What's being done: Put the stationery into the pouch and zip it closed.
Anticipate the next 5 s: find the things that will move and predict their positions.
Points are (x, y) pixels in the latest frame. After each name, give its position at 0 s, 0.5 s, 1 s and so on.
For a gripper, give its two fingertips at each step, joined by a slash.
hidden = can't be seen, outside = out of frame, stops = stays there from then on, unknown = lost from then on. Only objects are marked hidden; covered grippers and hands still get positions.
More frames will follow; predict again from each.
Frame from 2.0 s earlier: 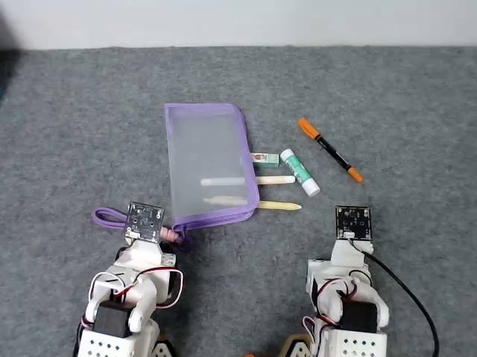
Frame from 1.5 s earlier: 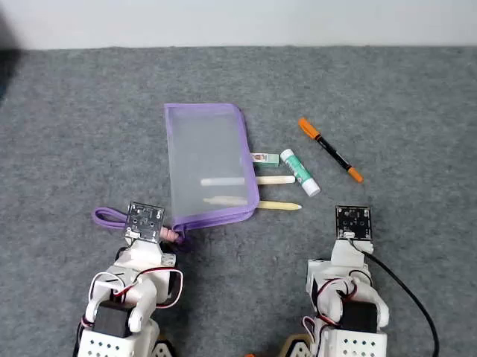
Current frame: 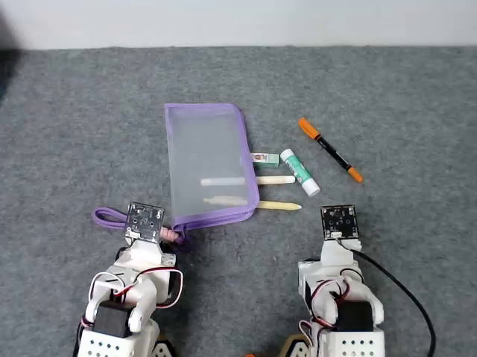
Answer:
purple mesh zipper pouch: (210, 165) (210, 165) (210, 165) (208, 162) (203, 155) (197, 149) (195, 146) (195, 146) (194, 143) (191, 137) (254, 125)
yellow ballpoint pen: (252, 203) (252, 203) (252, 203) (252, 203) (252, 203) (252, 203) (252, 203) (252, 203) (252, 203) (252, 203) (279, 213)
green and white glue stick: (300, 173) (300, 173) (300, 173) (300, 173) hidden hidden hidden hidden (302, 172) (305, 170) (324, 166)
blue and cream pen: (248, 181) (248, 181) (248, 181) (248, 180) (249, 178) (249, 176) (249, 176) (249, 176) (249, 175) (250, 170) (259, 162)
right gripper: (315, 258)/(327, 257) (291, 237)/(310, 237) (263, 227)/(285, 227) (261, 210)/(283, 208) (264, 191)/(283, 186) (266, 171)/(283, 164) (252, 161)/(274, 152) (211, 179)/(237, 168) (195, 192)/(215, 179) (197, 191)/(209, 182) (250, 181)/(263, 176)

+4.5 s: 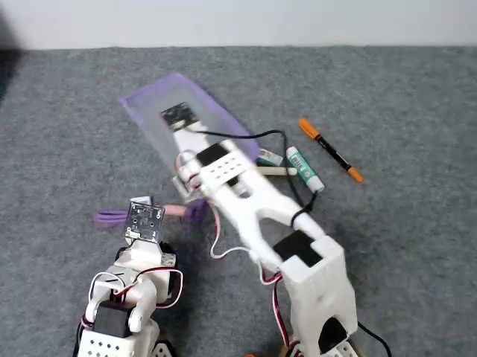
purple mesh zipper pouch: (191, 137) (254, 125) (255, 126) (255, 127) (256, 128) (254, 130) (253, 133) (251, 135) (251, 137) (253, 141) (254, 153)
yellow ballpoint pen: (252, 203) (279, 213) (284, 216) (288, 219) (292, 222) stops
green and white glue stick: (305, 170) (324, 166) stops
blue and cream pen: (250, 170) (259, 162) (259, 163) (259, 163) (259, 164) (259, 164) (259, 164) (259, 164) (259, 164) hidden hidden
left gripper: (152, 242)/(162, 243) (152, 242)/(162, 243) (152, 242)/(162, 243) (152, 242)/(162, 243) (152, 242)/(162, 243) (152, 242)/(162, 243) (152, 242)/(162, 243) (152, 242)/(162, 243) (152, 242)/(162, 243) (153, 238)/(164, 239) (155, 228)/(170, 230)
right gripper: (197, 191)/(209, 182) (250, 181)/(263, 176) (236, 192)/(252, 185) (222, 204)/(242, 194) (207, 216)/(231, 204) (212, 225)/(233, 215) (216, 234)/(235, 227) (221, 238)/(237, 233) (230, 228)/(242, 224) (241, 220)/(252, 216) (249, 234)/(261, 229)

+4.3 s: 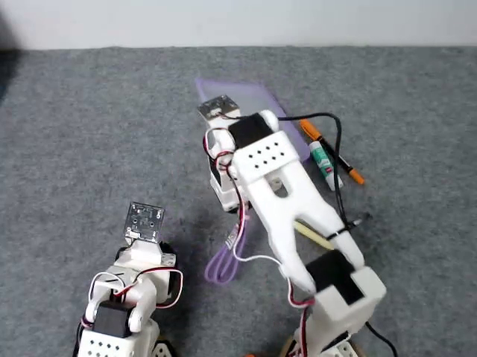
purple mesh zipper pouch: (252, 135) (254, 148) (255, 161) (252, 166) (244, 165) (241, 166) (241, 164) (238, 164) (237, 166) (242, 173) (226, 178)
left gripper: (152, 242)/(162, 243) (154, 232)/(168, 234) (156, 222)/(174, 224) (161, 209)/(192, 214) (168, 196)/(214, 206) (176, 195)/(217, 206) (183, 199)/(219, 211) (186, 202)/(210, 210) (186, 204)/(198, 208) (180, 205)/(188, 208) (161, 209)/(166, 210)
right gripper: (238, 214)/(249, 210) (246, 228)/(257, 224) (254, 242)/(266, 237) (249, 244)/(260, 238) (231, 232)/(243, 226) (230, 229)/(242, 223) (231, 230)/(243, 224) (229, 238)/(241, 231) (237, 244)/(248, 236) (258, 242)/(271, 234) (279, 234)/(292, 226)

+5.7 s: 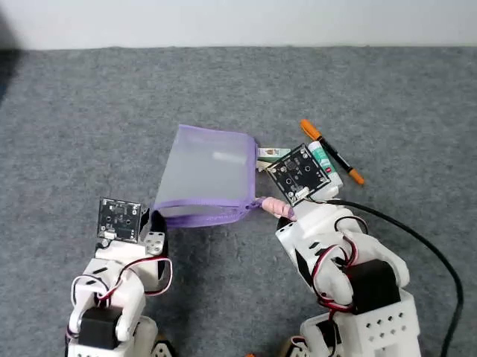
purple mesh zipper pouch: (209, 178) (212, 178) (193, 179) (174, 188) (166, 199) (164, 207) (163, 211) (165, 207) (168, 202) stops
left gripper: (148, 209)/(156, 211) (153, 202)/(171, 213) (142, 201)/(152, 210) (120, 204)/(129, 212) (107, 212)/(117, 219) (104, 218)/(114, 223) (105, 220)/(114, 225) (109, 220)/(120, 224) (113, 223)/(125, 225) (115, 226)/(128, 228) (115, 226)/(128, 228)
right gripper: (282, 219)/(296, 212) (282, 219)/(296, 212) (279, 208)/(294, 200) (284, 216)/(300, 208) (296, 223)/(322, 218) (330, 231)/(364, 227) (340, 238)/(376, 231) (317, 229)/(349, 220) (291, 219)/(318, 207) (268, 213)/(293, 199) (260, 214)/(282, 200)

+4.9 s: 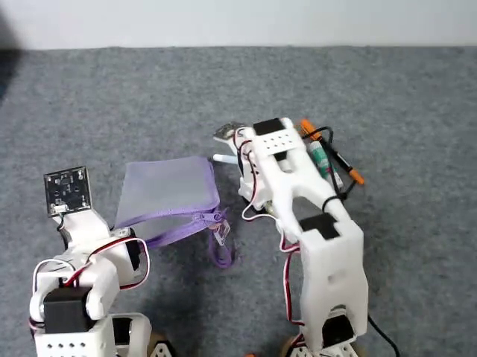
purple mesh zipper pouch: (170, 202) (170, 202) (162, 199) (162, 199) (164, 193) stops
yellow ballpoint pen: (292, 222) (289, 232) (294, 223) (297, 247) (241, 199) (174, 165) (149, 170) (155, 191) stops
left gripper: (115, 226)/(128, 228) (115, 226)/(128, 228) (105, 217)/(118, 216) (108, 213)/(121, 215) (113, 203)/(124, 207) (110, 196)/(121, 201) (108, 192)/(119, 198) stops
right gripper: (259, 213)/(284, 198) (264, 216)/(274, 208) (266, 204)/(277, 195) (280, 199)/(292, 196) (229, 170)/(244, 165) (160, 151)/(177, 142) (139, 158)/(159, 144) (176, 166)/(202, 151) (232, 156)/(259, 151) (273, 163)/(302, 155) (296, 155)/(324, 147)

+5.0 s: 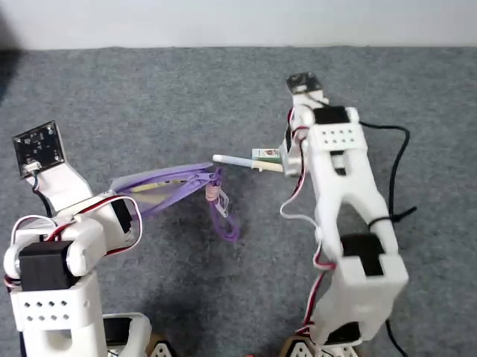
green and white glue stick: hidden (324, 165) (319, 166) (308, 168) (298, 169) (246, 209) (163, 155) (139, 149) (147, 166) (161, 191) (158, 186)
right gripper: (296, 155)/(323, 147) (305, 155)/(330, 146) (304, 154)/(326, 145) (294, 151)/(314, 144) (284, 147)/(303, 142) (230, 190)/(250, 183) (143, 154)/(169, 144) (117, 146)/(140, 131) (128, 164)/(149, 148) (149, 187)/(171, 165) (150, 181)/(171, 160)

